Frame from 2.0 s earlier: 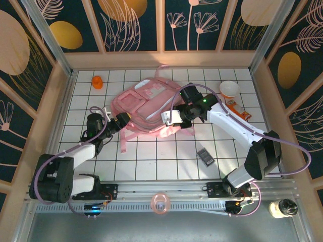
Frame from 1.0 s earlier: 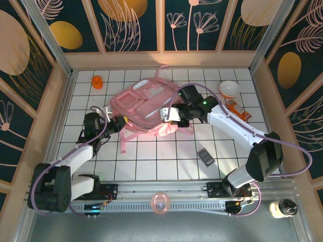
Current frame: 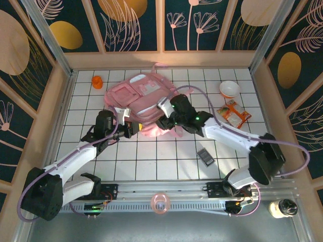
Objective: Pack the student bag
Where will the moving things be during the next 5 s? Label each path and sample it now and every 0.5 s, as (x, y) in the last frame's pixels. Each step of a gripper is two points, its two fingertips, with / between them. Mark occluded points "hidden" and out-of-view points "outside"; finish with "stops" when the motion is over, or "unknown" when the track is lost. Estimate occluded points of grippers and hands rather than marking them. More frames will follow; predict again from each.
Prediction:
robot's left gripper: (141, 125)/(141, 125) (141, 126)/(141, 126) (141, 127)/(141, 127) (143, 130)/(143, 130) (151, 129)/(158, 131) (143, 121)/(148, 132) (143, 123)/(146, 136) (129, 119)/(135, 131) (128, 119)/(134, 131) (128, 118)/(135, 131) (140, 117)/(145, 129)
robot's right gripper: (157, 121)/(164, 113) (172, 131)/(182, 136) (170, 130)/(173, 132) (163, 129)/(163, 129) (156, 124)/(157, 125) (168, 123)/(173, 125) (161, 132)/(167, 133) (152, 136)/(159, 137) (154, 139)/(159, 139) (158, 140)/(158, 140) (158, 126)/(158, 126)

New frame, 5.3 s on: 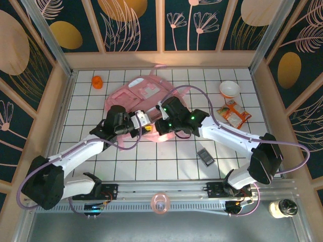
pink backpack: (146, 107) (146, 108) (146, 108) (146, 109) (146, 112) (147, 113) (150, 111) (152, 110) (154, 108) (154, 108) (148, 110)
robot's left gripper: (146, 116)/(151, 126) (151, 123)/(151, 123) (151, 123)/(151, 123) (150, 124)/(150, 124) (140, 115)/(147, 124) (124, 135)/(130, 129) (129, 127)/(133, 119) (120, 113)/(124, 104) (134, 130)/(136, 120) (139, 128)/(139, 125) (127, 123)/(127, 123)
robot's right gripper: (157, 126)/(157, 126) (159, 127)/(159, 127) (157, 126)/(160, 125) (161, 125)/(161, 125) (169, 122)/(169, 122) (165, 130)/(165, 130) (156, 136)/(156, 136) (146, 134)/(146, 134) (144, 134)/(144, 134) (144, 134)/(144, 134) (157, 129)/(157, 129)

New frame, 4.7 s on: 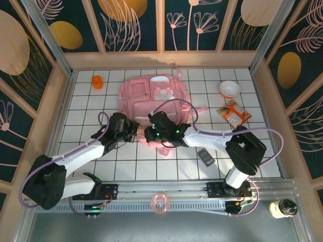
pink backpack: (154, 108) (144, 111) (145, 111) (144, 111) (144, 111) (144, 111) (143, 112) (143, 112) (143, 113) (141, 116) (141, 117)
robot's left gripper: (138, 126)/(138, 126) (124, 126)/(125, 124) (118, 120)/(124, 114) (127, 104)/(135, 112) (143, 125)/(145, 133) (143, 125)/(143, 125) (141, 122)/(144, 132) (148, 120)/(150, 130) (151, 123)/(151, 123) (142, 127)/(143, 133) (148, 125)/(150, 134)
robot's right gripper: (146, 133)/(146, 133) (157, 131)/(157, 131) (155, 132)/(155, 132) (155, 130)/(155, 130) (154, 130)/(154, 130) (160, 127)/(160, 127) (162, 128)/(162, 128) (162, 128)/(162, 128) (164, 127)/(164, 127) (158, 133)/(158, 133) (158, 135)/(158, 135)

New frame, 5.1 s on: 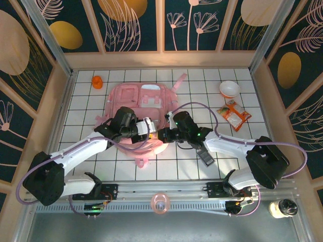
pink backpack: (141, 117) (140, 118) (138, 119) (139, 120) (141, 120) (140, 120) (140, 120) (140, 120) (147, 128) stops
robot's left gripper: (149, 126)/(151, 134) (149, 127)/(149, 127) (148, 127)/(148, 128) (148, 130)/(148, 131) (139, 120)/(143, 132) (139, 127)/(142, 140) (140, 126)/(143, 136) (142, 133)/(142, 133) (145, 137)/(145, 137) (142, 136)/(143, 136) (142, 137)/(142, 137)
robot's right gripper: (158, 135)/(158, 135) (161, 129)/(161, 129) (165, 120)/(165, 120) (168, 119)/(168, 119) (179, 108)/(183, 108) (180, 117)/(185, 115) (178, 117)/(183, 115) (182, 112)/(189, 109) (183, 110)/(195, 105) (167, 122)/(172, 110) (166, 127)/(167, 115)

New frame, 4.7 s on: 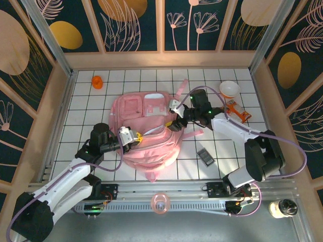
pink backpack: (146, 130) (146, 130) (146, 130) (146, 130) (146, 129) (147, 126) (148, 122) (149, 118) stops
robot's left gripper: (142, 136)/(142, 137) (142, 136)/(142, 136) (142, 136)/(142, 136) (142, 135)/(142, 135) (142, 135)/(142, 135) (139, 127)/(139, 127) (143, 126)/(143, 126) (134, 110)/(144, 115) (132, 124)/(137, 120) (134, 124)/(134, 124) (131, 120)/(131, 120)
robot's right gripper: (165, 125)/(168, 112) (169, 128)/(170, 116) (167, 134)/(167, 123) (167, 134)/(167, 127) (167, 130)/(167, 127) (166, 125)/(166, 125) (158, 129)/(158, 129) (170, 119)/(170, 119) (172, 119)/(172, 119) (171, 120)/(171, 120) (160, 126)/(160, 126)

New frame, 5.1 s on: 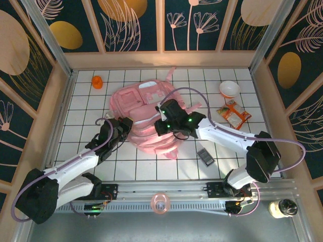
robot's left gripper: (131, 120)/(131, 120) (131, 119)/(132, 119) (132, 119)/(132, 119) (132, 119)/(132, 119) (131, 120)/(136, 117) (135, 121)/(141, 127) (136, 127)/(141, 132) (136, 131)/(136, 131) (132, 126)/(139, 134) (140, 128)/(145, 137) (141, 129)/(144, 134)
robot's right gripper: (157, 127)/(157, 127) (140, 133)/(140, 133) (152, 125)/(158, 117) (155, 129)/(157, 118) (155, 122)/(155, 122) stops

